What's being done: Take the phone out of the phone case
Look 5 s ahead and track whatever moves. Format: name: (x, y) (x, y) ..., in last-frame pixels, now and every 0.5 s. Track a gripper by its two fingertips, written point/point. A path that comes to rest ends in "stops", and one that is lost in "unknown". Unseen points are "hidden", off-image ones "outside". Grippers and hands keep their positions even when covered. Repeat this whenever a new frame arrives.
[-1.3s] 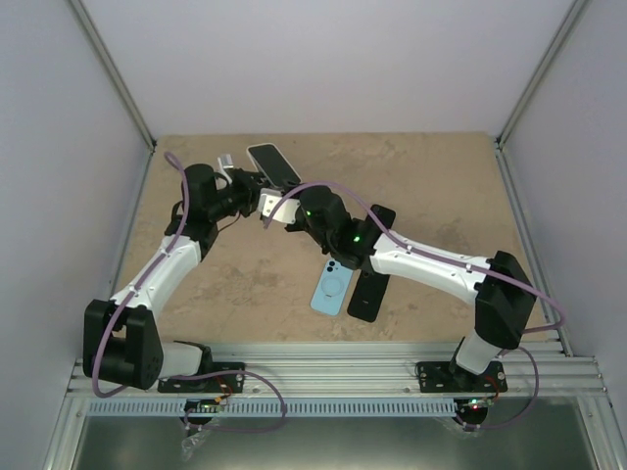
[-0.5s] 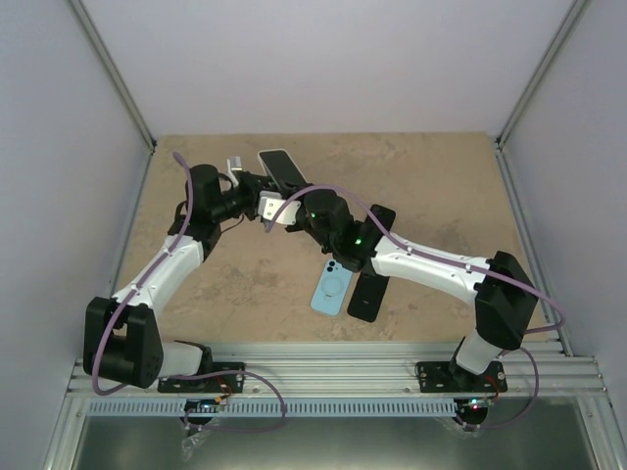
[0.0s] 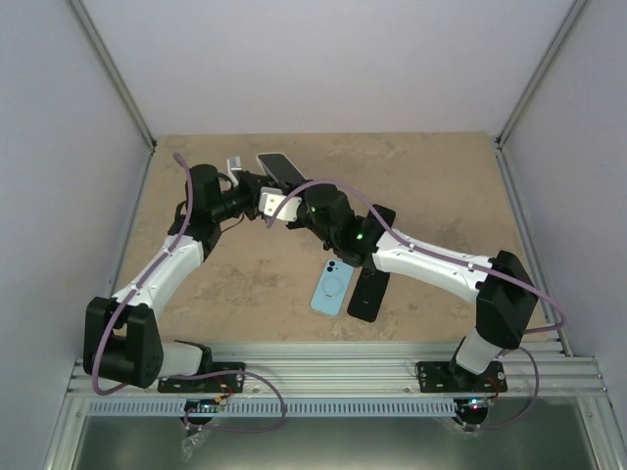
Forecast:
black phone: (284, 174) (284, 173) (285, 172) (285, 170) (283, 169) (284, 169) (289, 162) (305, 142) (310, 144) (310, 151) (310, 153)
translucent white phone case: (283, 174) (283, 173) (284, 172) (284, 171) (282, 170) (281, 172) (277, 177) (267, 179) (259, 189) (256, 197) (250, 194)
robot's left gripper: (283, 183)/(284, 180) (285, 185)/(286, 183) (285, 184)/(286, 182) (286, 181)/(286, 179) (285, 179)/(286, 177) (286, 182)/(287, 179) (282, 188)/(283, 186) (264, 191)/(265, 189) (250, 193)/(252, 192) (252, 203)/(254, 203) (252, 198)/(254, 198)
robot's right gripper: (282, 184)/(283, 181) (285, 185)/(286, 182) (286, 185)/(287, 181) (286, 184)/(288, 178) (290, 178)/(290, 175) (292, 179)/(292, 177) (297, 166)/(298, 164) (315, 151)/(316, 149) (324, 155)/(326, 152) (323, 159)/(325, 157) (323, 161)/(325, 159)

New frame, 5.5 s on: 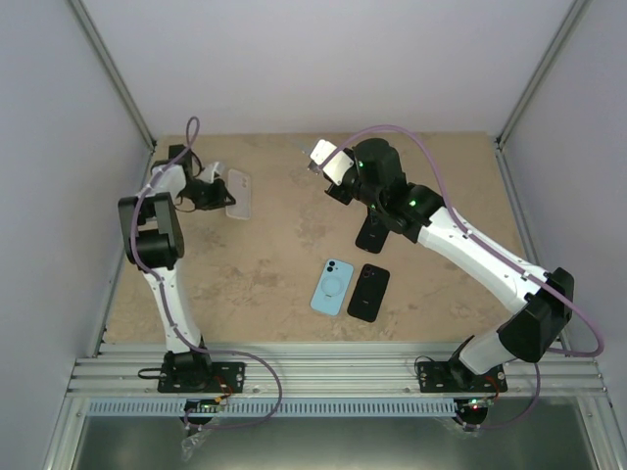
black phone: (310, 154) (310, 154) (310, 154) (309, 154) (307, 154) (302, 131) (300, 117) (290, 130) (283, 136) (282, 139) (278, 146)
translucent white phone case: (238, 194) (217, 206) (205, 205) (199, 200) stops
robot's left gripper: (232, 203)/(234, 202) (210, 215)/(212, 215) (198, 212)/(200, 211) (186, 210)/(194, 209) (171, 202)/(191, 197) (181, 133)/(198, 120) (234, 125)/(241, 108) (269, 146)/(274, 131) (273, 141)/(276, 133) (278, 143)/(279, 141) (276, 150)/(276, 148)
robot's right gripper: (323, 161)/(325, 159) (323, 162)/(325, 159) (323, 162)/(324, 160) (322, 163)/(324, 161) (321, 166)/(322, 164) (315, 145)/(316, 142) (302, 135)/(304, 133) (289, 154)/(290, 152) (285, 161)/(285, 160) (282, 164)/(283, 163) (284, 177)/(290, 162)

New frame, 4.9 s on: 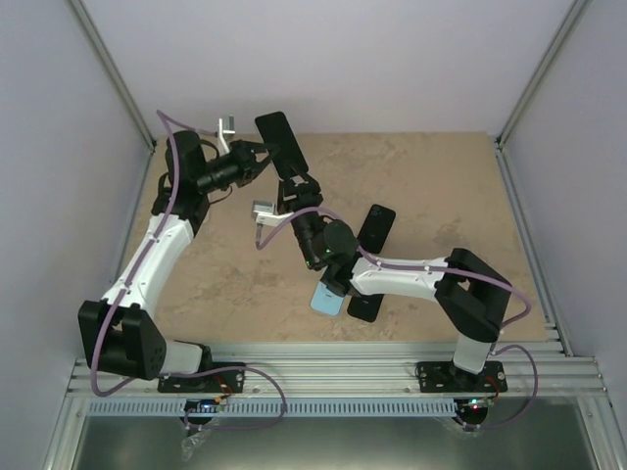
black phone: (281, 146) (252, 150) (236, 183) (229, 195) stops
robot's left gripper: (277, 149)/(277, 148) (248, 154)/(249, 152) (232, 185)/(233, 184) (225, 196)/(227, 196) (224, 198)/(226, 197) (224, 198)/(225, 197) (221, 200)/(226, 196) (217, 199)/(223, 194) (200, 178)/(215, 171) (190, 151)/(220, 148) (187, 147)/(221, 141)
robot's right gripper: (282, 174)/(287, 161) (285, 193)/(299, 161) (291, 206)/(305, 169) (292, 206)/(307, 169) (294, 206)/(308, 169) (295, 205)/(309, 168) (296, 202)/(311, 166) (296, 202)/(311, 165) (300, 198)/(318, 162) (346, 165)/(381, 138) (372, 192)/(407, 186)

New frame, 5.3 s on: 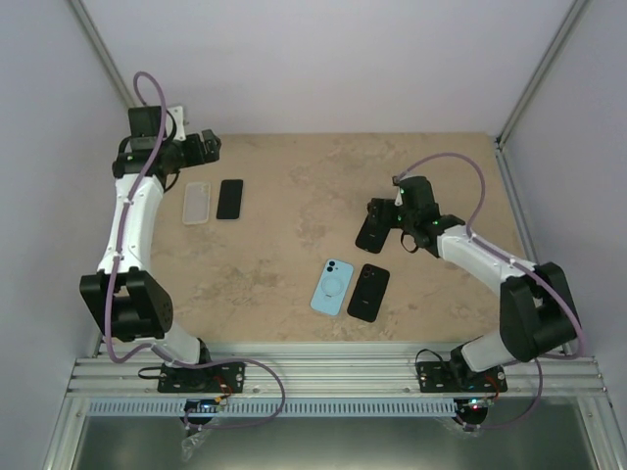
phone in black case: (375, 228) (374, 228) (372, 228) (365, 228) (361, 232) stops
robot's left gripper: (186, 149)/(220, 142) (186, 148)/(220, 140) (186, 148)/(219, 139) (187, 147)/(220, 139) (187, 148)/(220, 139) (186, 147)/(219, 138) (187, 146)/(221, 139) (214, 156)/(243, 157) stops
robot's right gripper: (369, 206)/(402, 207) (371, 222)/(401, 228) (363, 222)/(393, 227) (347, 225)/(377, 220) (344, 233)/(370, 222) (348, 243)/(372, 226) (350, 243)/(371, 228) (337, 212)/(354, 197) (343, 230)/(369, 213) (346, 247)/(373, 231) (348, 246)/(374, 230)

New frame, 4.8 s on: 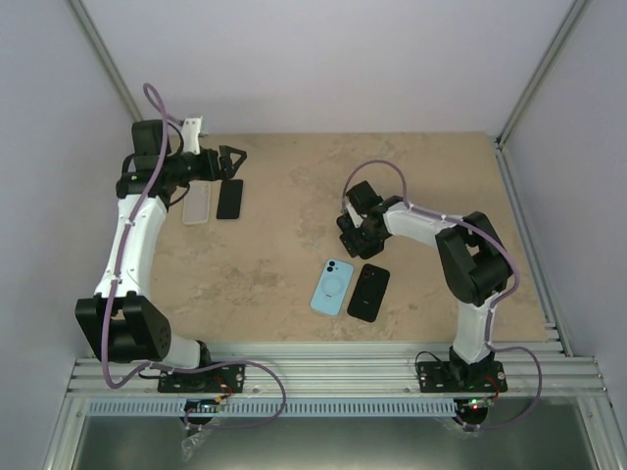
phone in black case: (360, 235) (360, 235) (359, 231) (354, 222) (334, 223) (322, 238) (313, 254) (309, 266) (308, 271) (310, 266) (315, 254)
robot's left gripper: (218, 154)/(246, 155) (217, 154)/(245, 154) (216, 153)/(244, 154) (221, 156)/(250, 162) (234, 180)/(257, 204) (265, 212)/(267, 254) (285, 233)/(279, 264) (289, 246)/(285, 263) (288, 257)/(287, 262) (289, 259)/(288, 264) (294, 251)/(293, 255)
robot's right gripper: (349, 248)/(375, 232) (348, 242)/(372, 229) (350, 240)/(372, 228) (343, 227)/(364, 213) (328, 232)/(341, 216) (317, 247)/(321, 233) (314, 262)/(310, 246) (312, 278)/(302, 260) (317, 277)/(306, 260) (324, 267)/(316, 238) (313, 266)/(312, 252)

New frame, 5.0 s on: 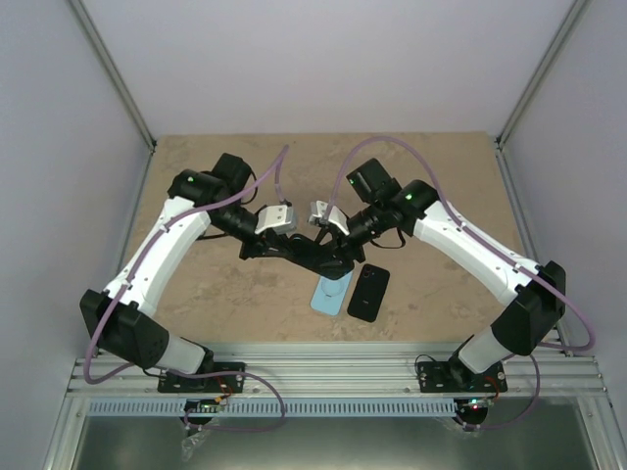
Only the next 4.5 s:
phone in black case: (315, 256) (323, 233) (330, 211) (333, 190) (336, 168) (337, 160) (337, 160) (338, 164) (341, 174) (344, 178)
robot's left gripper: (294, 251)/(293, 255) (296, 244)/(296, 253) (291, 186)/(299, 212) (294, 172)/(301, 187) (318, 178)/(319, 188) (325, 180)/(325, 183) (325, 180)/(325, 182) (328, 182)/(328, 184) (329, 193)/(329, 194) (326, 193)/(327, 197)
robot's right gripper: (313, 266)/(312, 252) (311, 257)/(311, 254) (327, 207)/(328, 204) (336, 158)/(336, 157) (336, 155)/(336, 154) (337, 152)/(337, 152) (337, 153)/(337, 153) (338, 156)/(338, 155) (346, 166)/(347, 163) (346, 174)/(346, 173)

